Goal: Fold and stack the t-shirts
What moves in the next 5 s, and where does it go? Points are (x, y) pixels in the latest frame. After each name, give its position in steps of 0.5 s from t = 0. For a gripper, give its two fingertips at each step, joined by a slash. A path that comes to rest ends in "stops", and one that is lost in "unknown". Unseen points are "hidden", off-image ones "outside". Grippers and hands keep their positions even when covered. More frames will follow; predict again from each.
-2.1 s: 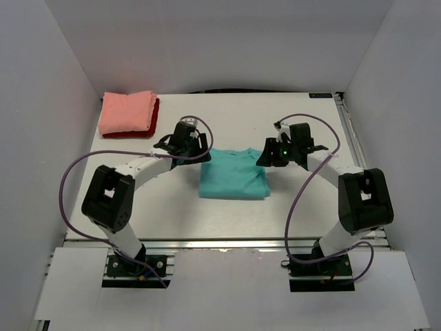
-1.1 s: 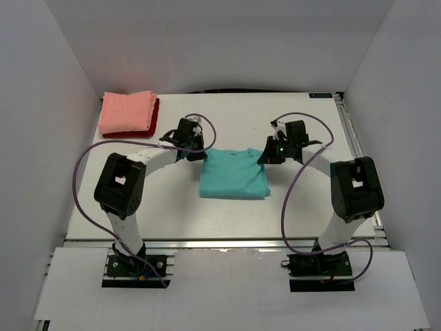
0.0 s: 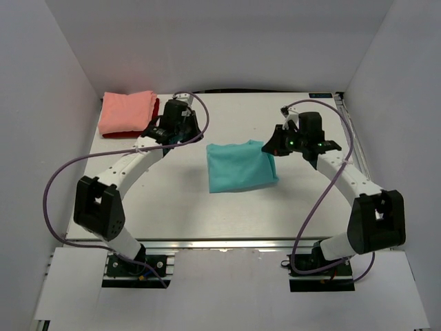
teal t-shirt: (241, 167) (244, 167) (245, 167) (245, 167) (245, 167) (244, 167) (244, 166) (242, 168) (237, 176) (236, 177) (230, 168)
robot's left gripper: (202, 135)/(202, 135) (196, 147)/(211, 145) (202, 153)/(214, 151) (209, 150)/(220, 148) (212, 153)/(221, 152) (219, 152)/(220, 152) (213, 148)/(213, 148) (217, 164)/(217, 164) (206, 162)/(206, 162) (209, 154)/(209, 154) (200, 140)/(200, 140)
robot's right gripper: (263, 148)/(263, 148) (264, 154)/(264, 154) (263, 158)/(263, 158) (262, 159)/(262, 159) (262, 159)/(262, 159) (262, 159)/(262, 159) (263, 154)/(263, 154) (269, 165)/(269, 165) (272, 172)/(272, 172) (267, 166)/(267, 166) (260, 150)/(260, 150)

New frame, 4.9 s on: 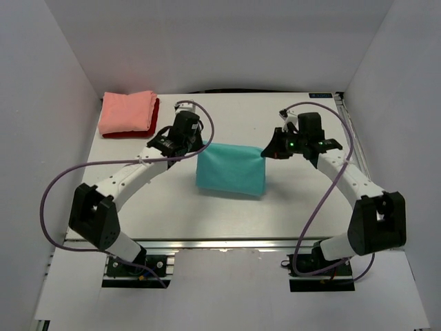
teal t-shirt: (231, 170) (229, 163) (227, 162) (227, 160) (227, 159) (227, 159) (227, 162) stops
robot's left gripper: (200, 142)/(200, 142) (203, 132)/(203, 132) (200, 141)/(203, 140) (189, 132)/(208, 128) (199, 146)/(210, 141) (221, 153)/(221, 153) (222, 172)/(222, 172) (221, 174)/(221, 174) (200, 179)/(200, 179) (190, 181)/(190, 181) (180, 176)/(190, 173)
robot's right gripper: (262, 153)/(262, 153) (254, 142)/(254, 142) (251, 145)/(251, 145) (247, 126)/(259, 125) (249, 154)/(249, 154) (239, 159)/(239, 159) (234, 170)/(234, 170) (234, 177)/(234, 177) (234, 176)/(234, 176) (239, 173)/(239, 173) (257, 159)/(257, 159)

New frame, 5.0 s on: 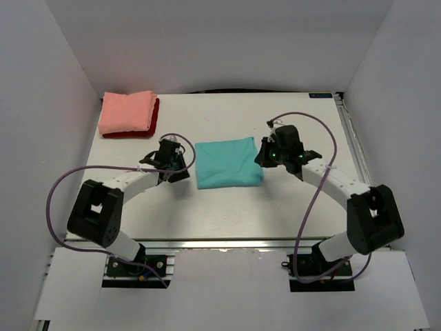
teal t-shirt: (229, 163) (229, 163) (229, 163) (229, 163) (229, 163) (232, 163) (215, 154) (188, 141) (165, 124) (143, 115) (134, 110)
robot's left gripper: (181, 177)/(189, 174) (188, 156)/(189, 155) (197, 150)/(197, 150) (185, 159)/(198, 157) (194, 164)/(208, 160) (209, 164)/(210, 164) (192, 148)/(192, 148) (167, 130)/(167, 130) (148, 103)/(148, 103) (128, 95)/(128, 95) (118, 90)/(118, 90)
robot's right gripper: (256, 159)/(256, 159) (273, 156)/(273, 156) (280, 162)/(280, 162) (280, 168)/(280, 168) (279, 168)/(279, 168) (278, 168)/(278, 168) (278, 167)/(278, 167) (277, 155)/(277, 155) (272, 157)/(272, 157) (269, 159)/(269, 159) (266, 160)/(266, 160)

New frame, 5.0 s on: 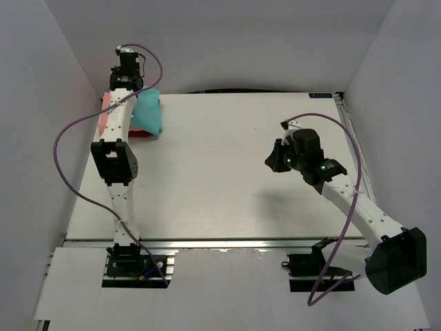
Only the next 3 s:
teal t-shirt: (134, 110) (125, 105) (123, 105) (121, 108) stops
robot's left gripper: (118, 90)/(118, 90) (103, 87)/(103, 87) (102, 87)/(102, 87) (96, 97)/(105, 96) (73, 101)/(94, 95) (116, 105)/(140, 98) (123, 170)/(147, 160)
robot's right gripper: (266, 160)/(266, 160) (265, 163)/(265, 163) (264, 164)/(264, 164) (257, 171)/(257, 171) (253, 173)/(253, 173) (256, 166)/(264, 165) (269, 171)/(290, 169)

